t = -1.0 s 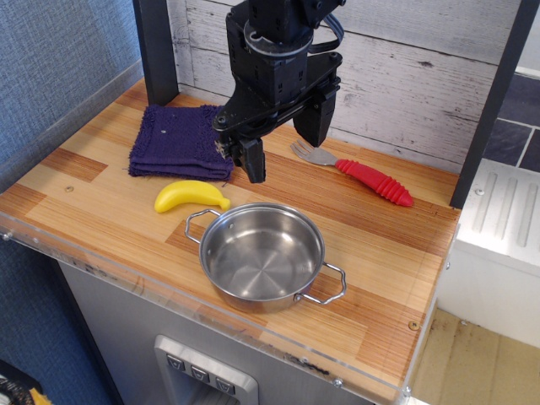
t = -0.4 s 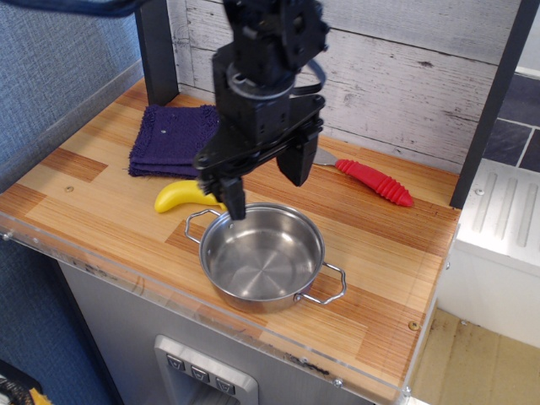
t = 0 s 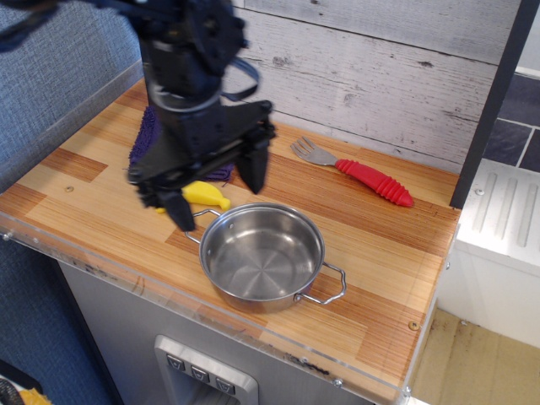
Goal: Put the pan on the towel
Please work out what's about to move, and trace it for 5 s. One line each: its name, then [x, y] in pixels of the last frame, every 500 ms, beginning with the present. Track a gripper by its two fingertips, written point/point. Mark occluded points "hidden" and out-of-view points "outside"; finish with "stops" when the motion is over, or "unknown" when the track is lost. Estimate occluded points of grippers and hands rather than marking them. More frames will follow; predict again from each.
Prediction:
steel pan: [262, 256] [262, 256] [262, 256] [262, 251] [261, 242] [259, 236] [248, 207] [224, 143] [194, 120] [194, 122] [199, 120]
black gripper: [188, 230]/[256, 192] [181, 250]/[250, 219] [181, 279]/[250, 255] [190, 285]/[239, 266] [205, 281]/[225, 271] [206, 270]/[223, 261] [192, 240]/[208, 230] [173, 177]/[188, 167] [149, 154]/[163, 143] [154, 155]/[167, 144] [163, 155]/[175, 143]

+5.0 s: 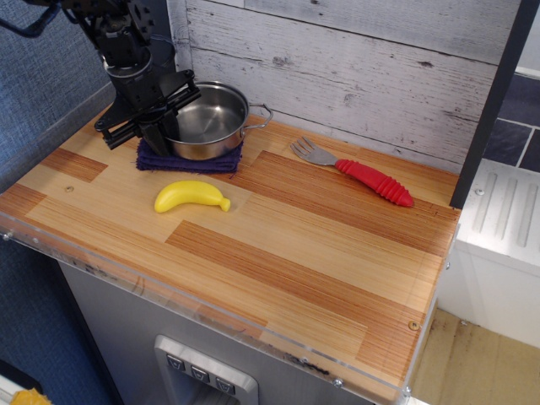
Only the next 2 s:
steel pan: [199, 120] [197, 120] [187, 127] stops
purple towel: [191, 137] [190, 138] [181, 144] stops
black gripper: [163, 155]/[175, 143] [161, 164]/[189, 143] [149, 168]/[200, 139] [146, 121]/[194, 87] [139, 104]/[189, 68]

